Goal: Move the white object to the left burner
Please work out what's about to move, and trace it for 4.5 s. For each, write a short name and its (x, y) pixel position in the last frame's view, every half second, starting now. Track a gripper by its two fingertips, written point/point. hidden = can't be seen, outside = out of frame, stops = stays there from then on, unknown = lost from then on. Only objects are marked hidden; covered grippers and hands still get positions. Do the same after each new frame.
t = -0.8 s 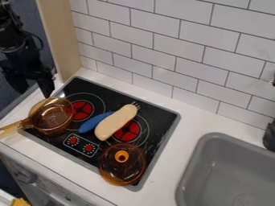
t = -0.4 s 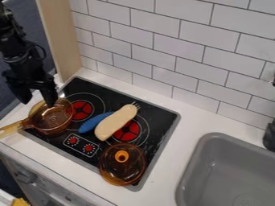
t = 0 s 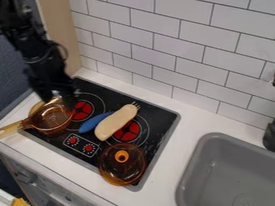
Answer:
cream-white oblong toy bread: (116, 122) (117, 122) (118, 122) (118, 121) (111, 112) (98, 91) (96, 92) (97, 97) (97, 99) (95, 97)
black robot gripper: (47, 102)/(70, 109) (77, 109)/(98, 121) (107, 117)/(126, 133) (108, 119)/(122, 131) (101, 111)/(115, 123) (88, 90)/(101, 103) (87, 93)/(101, 106) (88, 99)/(102, 111) (84, 97)/(103, 110) (81, 86)/(101, 98)

